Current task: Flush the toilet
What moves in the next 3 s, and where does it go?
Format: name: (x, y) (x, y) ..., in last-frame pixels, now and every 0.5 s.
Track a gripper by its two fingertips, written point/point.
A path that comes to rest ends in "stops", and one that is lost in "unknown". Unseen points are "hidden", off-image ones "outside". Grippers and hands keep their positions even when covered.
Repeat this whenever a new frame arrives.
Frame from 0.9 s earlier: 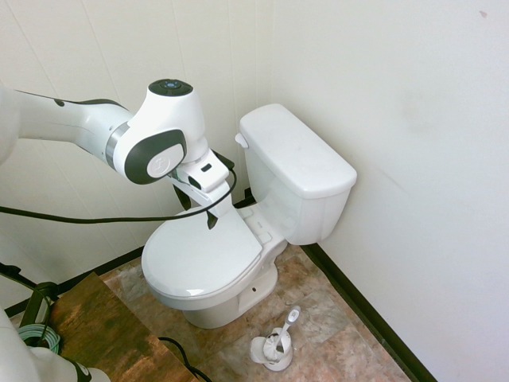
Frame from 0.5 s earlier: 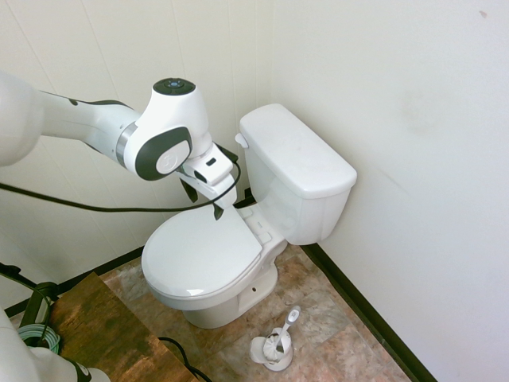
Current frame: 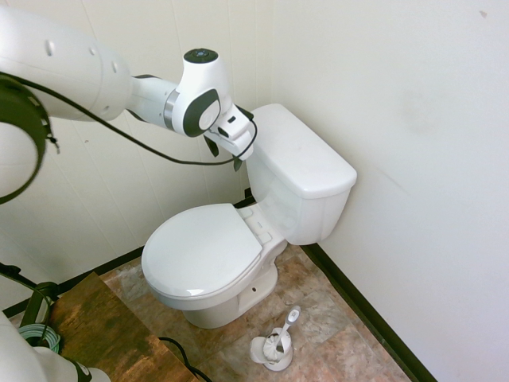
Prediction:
robot gripper: (216, 157)/(236, 171) (223, 137)/(239, 150) (230, 137)/(241, 147) (235, 137)/(241, 143) (237, 138)/(239, 140) stops

